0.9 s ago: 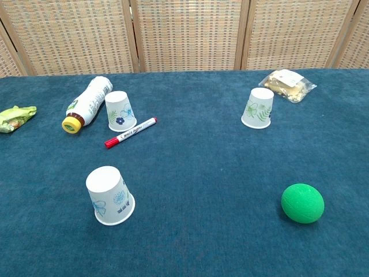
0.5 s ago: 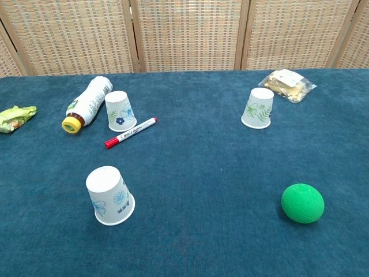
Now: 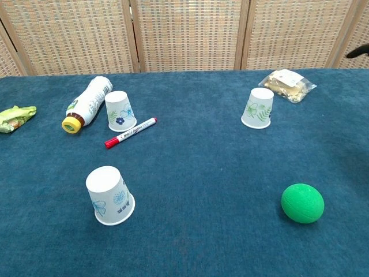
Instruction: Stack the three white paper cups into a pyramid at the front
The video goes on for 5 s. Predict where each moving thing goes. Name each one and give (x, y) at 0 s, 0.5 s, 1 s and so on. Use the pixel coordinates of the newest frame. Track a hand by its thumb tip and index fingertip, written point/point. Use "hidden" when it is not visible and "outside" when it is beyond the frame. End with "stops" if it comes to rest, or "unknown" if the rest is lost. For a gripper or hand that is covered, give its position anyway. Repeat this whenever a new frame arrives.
white paper cup with green flowers: (258, 108) (258, 108) (258, 108) (256, 109) (233, 121) (207, 162) (182, 190) (164, 194) (160, 199) stops
white paper cup with light blue flowers and lettering: (110, 196) (110, 196) (110, 196) (110, 196) (110, 196) (110, 196) (110, 196) (107, 195) (96, 193) (106, 195) (110, 196)
right robot hand: (368, 94)/(347, 57) (273, 98)/(246, 59) (261, 110)/(238, 84) (257, 110)/(245, 96) (239, 122)/(222, 105) (213, 166)/(190, 148) (188, 197)/(162, 179) (169, 199)/(134, 175) (183, 182)/(113, 135) (262, 116)/(197, 62) outside

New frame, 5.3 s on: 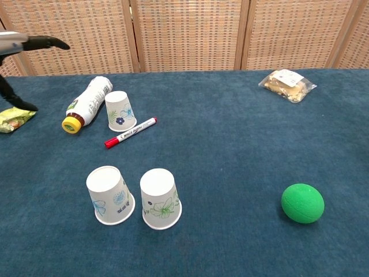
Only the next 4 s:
white paper cup with blue and navy flowers: (120, 111) (120, 111) (121, 108) (125, 94) (108, 112) (95, 151) (120, 162) (126, 164) (126, 164)
left robot hand: (36, 109)/(69, 48) (92, 113)/(119, 71) (115, 116)/(130, 88) (118, 103)/(131, 81) (95, 122)/(118, 99) (79, 161)/(110, 137) (102, 172)/(141, 145) (84, 152)/(138, 110) (27, 91)/(82, 17)

